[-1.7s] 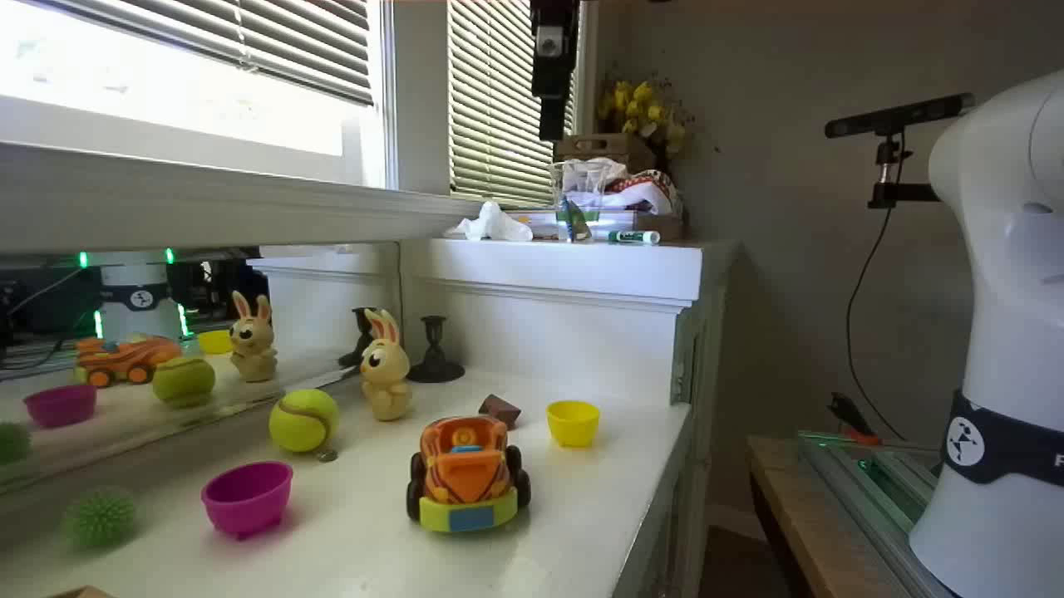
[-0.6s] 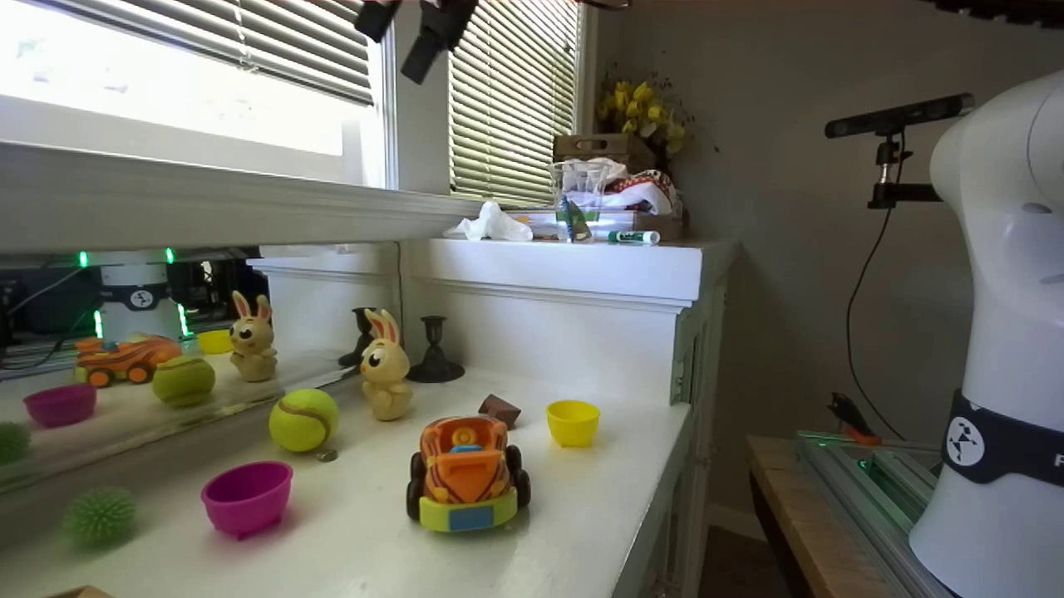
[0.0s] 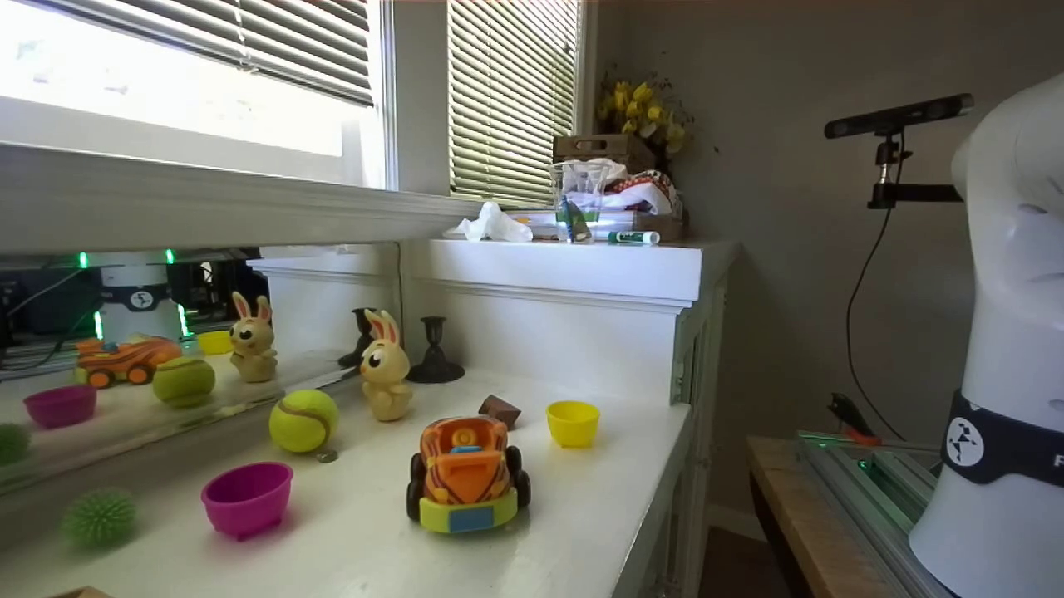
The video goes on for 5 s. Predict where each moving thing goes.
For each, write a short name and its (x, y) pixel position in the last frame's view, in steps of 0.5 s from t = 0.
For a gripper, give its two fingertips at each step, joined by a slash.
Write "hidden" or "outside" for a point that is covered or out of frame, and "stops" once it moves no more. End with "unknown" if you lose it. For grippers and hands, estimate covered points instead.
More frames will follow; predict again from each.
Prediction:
white slatted window blind: (241, 35) (241, 35) (241, 35) (241, 35) (241, 35) (241, 35) (248, 33) (276, 27) (310, 18) (354, 5) hidden
white blind pull cord: hidden hidden hidden hidden hidden hidden hidden hidden hidden (338, 40) (363, 93)
gripper: outside outside outside outside outside outside outside outside outside (333, 34)/(331, 33) (358, 118)/(357, 117)

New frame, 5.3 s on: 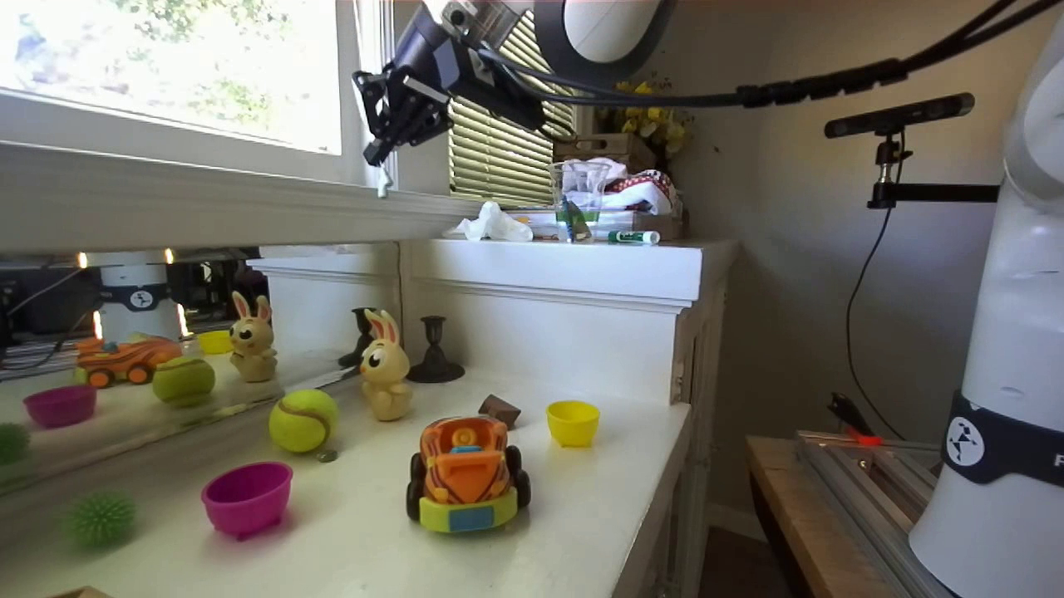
white blind pull cord: (372, 116) (396, 143) (401, 153) (380, 154) (359, 155) (339, 156) stops
gripper: (370, 162)/(369, 162) (406, 218)/(405, 218) (410, 239)/(408, 239) (426, 291)/(396, 293) (414, 260)/(349, 257) (457, 127)/(389, 101) (495, 35)/outside (550, 47)/(492, 22) (614, 84)/(562, 69) (628, 123)/(581, 109) (627, 154)/(582, 142)

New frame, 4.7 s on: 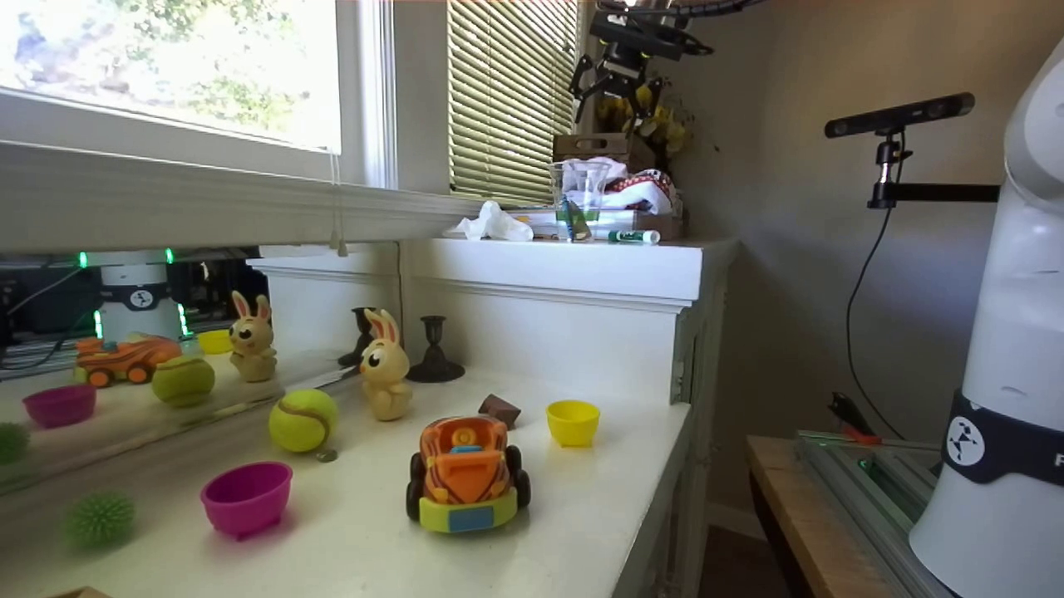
white towel with red pattern: (619, 186) (619, 186) (619, 186) (619, 186) (616, 184) (608, 179) (597, 174) (586, 168) (582, 189) (577, 202) (576, 203)
gripper: (625, 137)/(579, 124) (636, 166)/(591, 157) (646, 171)/(602, 166) (628, 184)/(604, 181) (604, 181)/(601, 181) (590, 128)/(587, 127) (581, 39)/(579, 38) (605, 103)/(603, 102) (596, 160)/(594, 160) (580, 190)/(577, 190) (585, 202)/(579, 200)

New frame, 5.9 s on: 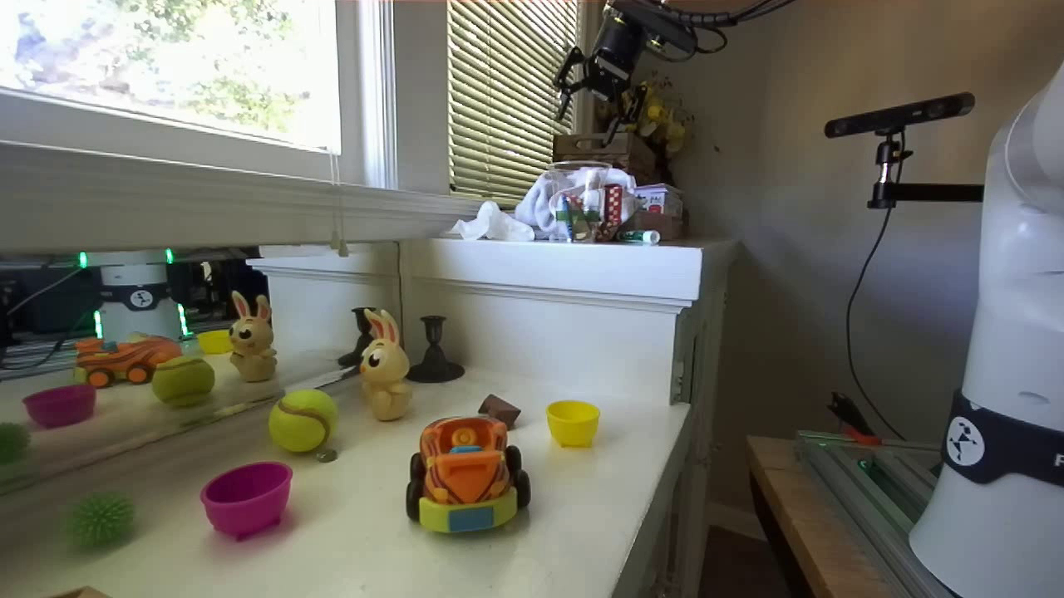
white towel with red pattern: (575, 203) (575, 204) (574, 206) (573, 208) (572, 210) (569, 212) (562, 204) (549, 176) (521, 121) (514, 81) (486, 51)
crumpled white tissue: (490, 224) (490, 224) (490, 224) (490, 224) (490, 224) (490, 225) (487, 226) (486, 226) (479, 228) (468, 228) (465, 228)
gripper: (606, 145)/(562, 124) (602, 162)/(557, 145) (598, 191)/(553, 179) (592, 205)/(547, 196) (590, 215)/(545, 208) (583, 223)/(554, 220) (556, 198)/(552, 198) (556, 137)/(552, 136) (536, 46)/(532, 43) outside outside

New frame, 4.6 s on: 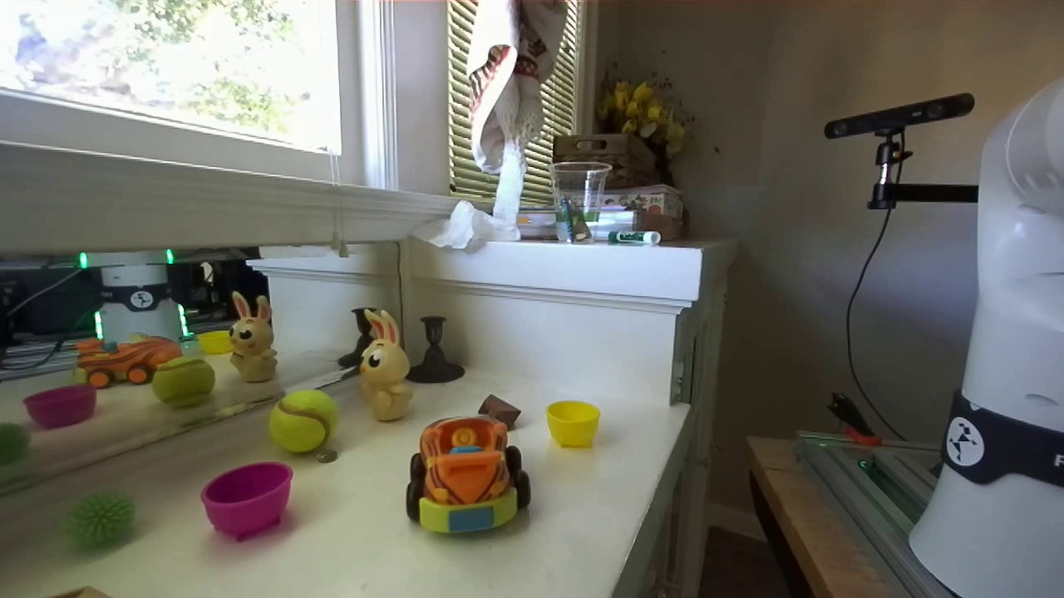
white blind pull cord: (336, 159) (336, 159) (336, 159) (334, 159) (332, 159) (329, 159) (334, 159) (358, 159) (358, 159) (343, 159) (346, 159)
white towel with red pattern: (512, 73) (475, 46) (382, 51) (314, 73) (267, 87) (209, 80) (199, 46) (270, 51) (255, 55) (250, 55) (138, 63)

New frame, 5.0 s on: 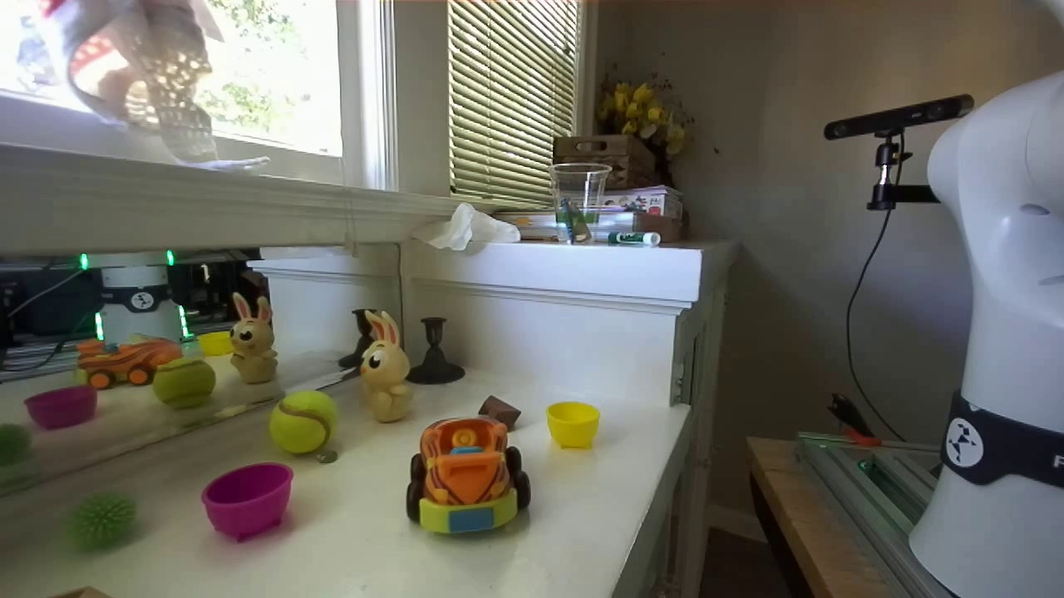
white blind pull cord: (346, 159) (336, 159) (336, 159) (339, 159) (359, 158) (363, 157) (322, 159) (338, 159) (340, 159) (357, 158) (367, 156)
white towel with red pattern: (138, 63) (69, 77) (58, 66) (256, 59) (284, 63) (270, 68) (155, 73) (97, 80) (119, 75) (225, 80) (296, 83)

